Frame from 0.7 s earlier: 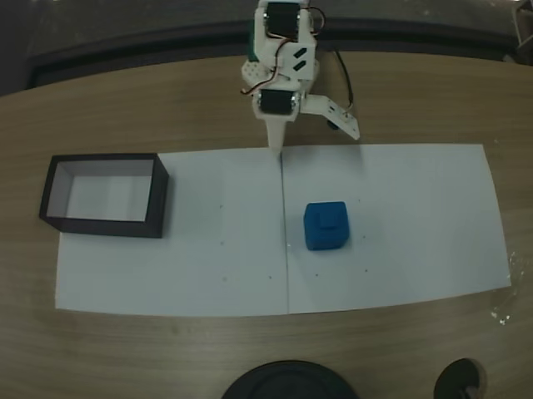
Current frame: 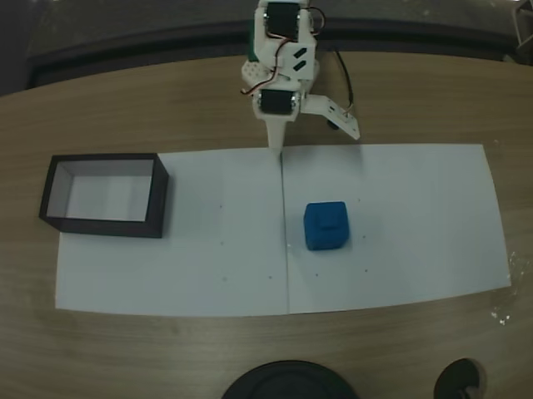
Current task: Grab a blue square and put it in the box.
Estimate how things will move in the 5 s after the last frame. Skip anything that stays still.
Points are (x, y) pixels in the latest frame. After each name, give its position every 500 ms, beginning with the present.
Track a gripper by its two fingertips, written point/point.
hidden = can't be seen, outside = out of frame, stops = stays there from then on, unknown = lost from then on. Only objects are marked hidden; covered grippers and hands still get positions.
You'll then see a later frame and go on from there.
blue cube: (326, 225) (326, 225) (326, 225) (326, 225) (325, 223) (262, 198) (78, 139) (88, 172) (93, 189) (96, 197) (97, 199)
white robot gripper: (276, 156)/(276, 152) (316, 152)/(304, 146) (346, 175)/(325, 150) (349, 231)/(331, 176) (337, 249)/(329, 203) (259, 212)/(266, 186) (57, 147)/(93, 128) (65, 176)/(100, 160) (77, 182)/(103, 171) (90, 173)/(103, 168) outside

